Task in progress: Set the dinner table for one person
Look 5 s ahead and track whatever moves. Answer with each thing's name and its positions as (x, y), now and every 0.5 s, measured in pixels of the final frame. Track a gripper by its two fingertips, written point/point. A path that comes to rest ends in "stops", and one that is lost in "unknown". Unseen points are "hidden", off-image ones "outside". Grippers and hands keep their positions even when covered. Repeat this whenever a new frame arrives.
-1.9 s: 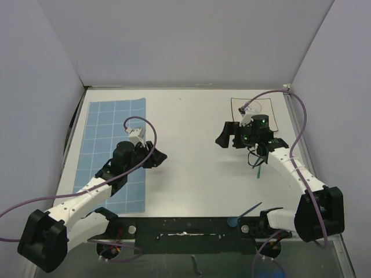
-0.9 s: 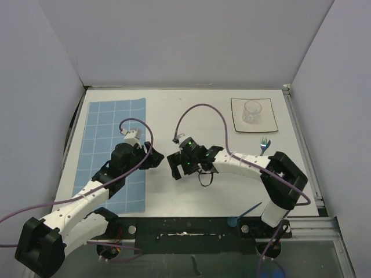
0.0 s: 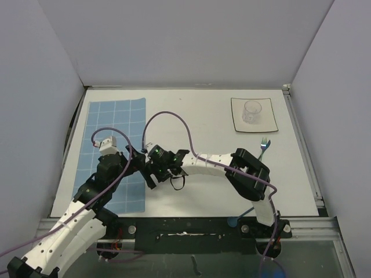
robot's left gripper: (126, 162)/(144, 155) (118, 165)/(136, 156) (112, 170)/(130, 161) (112, 171)/(130, 161) (113, 170)/(131, 161) (116, 170)/(134, 161) (114, 169)/(132, 161) (112, 170)/(130, 162) (113, 169)/(131, 161) (115, 168)/(134, 160) (122, 167)/(123, 166)
robot's right gripper: (149, 184)/(164, 173) (138, 182)/(153, 171) (126, 183)/(140, 172) (136, 179)/(137, 178) (154, 173)/(155, 172) (163, 166)/(164, 166) (132, 165)/(133, 164) (129, 170)/(130, 169) (156, 162)/(157, 161) (162, 156)/(163, 155) (141, 164)/(142, 163)

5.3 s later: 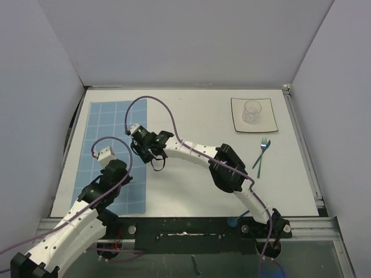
blue checked placemat: (114, 155) (114, 155) (114, 155) (114, 154) (119, 151) (128, 148) (140, 146) (152, 144) (160, 144) (166, 144) (173, 144)
robot's left gripper: (126, 172)/(127, 171) (129, 172)/(130, 172) (134, 175)/(135, 175) (138, 172)/(139, 171) (143, 168)/(144, 167) (154, 165)/(155, 165) (173, 167)/(174, 166) (178, 170)/(179, 169) (188, 172)/(189, 172) (208, 178)/(209, 178) (196, 178)/(197, 179)
robot's right gripper: (143, 159)/(144, 158) (141, 136)/(141, 135) (135, 146)/(136, 145) (136, 151)/(137, 151) (146, 148)/(147, 147) (159, 143)/(160, 143) (171, 143)/(172, 142) (183, 143)/(184, 143) (191, 144)/(192, 144) (199, 142)/(200, 142) (205, 144)/(206, 144)

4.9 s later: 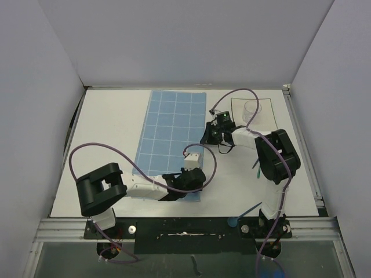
blue checked placemat: (172, 144) (176, 145) (179, 147) (179, 147) (179, 147) (179, 148) (182, 152) (188, 157) (191, 159) stops
robot's left gripper: (200, 180)/(201, 180) (189, 174)/(190, 174) (160, 177)/(162, 177) (149, 179)/(151, 179) (143, 177)/(145, 177) (141, 174)/(143, 174) (145, 170)/(146, 170) (149, 167)/(150, 167) (158, 152)/(159, 152) (176, 127)/(177, 127) (181, 143)/(182, 143)
robot's right gripper: (202, 143)/(203, 143) (207, 145)/(208, 145) (208, 150)/(209, 150) (176, 148)/(177, 147) (185, 181)/(186, 181) (191, 188)/(192, 187) (197, 192)/(198, 193) (225, 202)/(226, 202) (204, 168)/(206, 168) (209, 140)/(210, 140) (211, 135)/(212, 135)

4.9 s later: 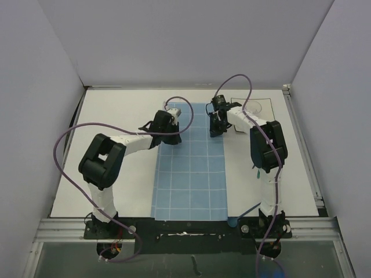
robot's left gripper: (180, 140)/(181, 140) (181, 139)/(182, 139) (171, 131)/(172, 131) (169, 130)/(170, 130) (170, 126)/(171, 126) (170, 124)/(171, 124) (159, 130)/(166, 129) (139, 147)/(148, 146) (138, 170)/(146, 167) (136, 190)/(143, 186) (138, 201)/(146, 196)
robot's right gripper: (212, 136)/(213, 136) (207, 128)/(208, 128) (205, 125)/(206, 125) (205, 125)/(206, 126) (205, 126)/(206, 126) (205, 127)/(206, 127) (202, 138)/(215, 140) (214, 156)/(227, 158) (220, 184)/(235, 186) (223, 189)/(238, 191) (222, 192)/(237, 195)

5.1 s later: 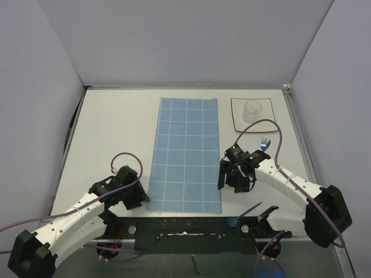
robot's left gripper: (141, 204)/(148, 200) (151, 205)/(158, 201) (154, 203)/(155, 203) (153, 202)/(154, 201) (155, 201)/(156, 201) (155, 201)/(156, 201) (154, 200)/(155, 199) (153, 191)/(154, 191) (153, 187)/(154, 186) (147, 186)/(148, 186) (145, 187)/(146, 187)
robot's right gripper: (219, 188)/(234, 191) (216, 185)/(231, 187) (219, 187)/(234, 190) (228, 204)/(240, 207) (222, 206)/(234, 210) (219, 206)/(225, 208) (221, 201)/(223, 202) (222, 189)/(223, 189) (226, 189)/(227, 189) (226, 184)/(227, 184) (229, 182)/(231, 182)

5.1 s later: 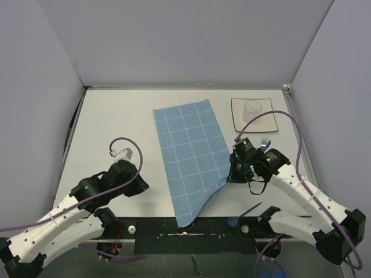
robot's left gripper: (147, 186)/(148, 186) (163, 188)/(164, 188) (177, 180)/(178, 180) (168, 182)/(180, 181) (161, 185)/(172, 184) (163, 204)/(172, 203) (167, 204)/(177, 204) (171, 204)/(180, 205) (172, 207)/(178, 208) (178, 209)/(179, 209) (179, 200)/(180, 201)
robot's right gripper: (228, 181)/(230, 181) (221, 173)/(222, 173) (217, 167)/(218, 167) (215, 164)/(217, 164) (215, 165)/(217, 165) (216, 168)/(217, 168) stops

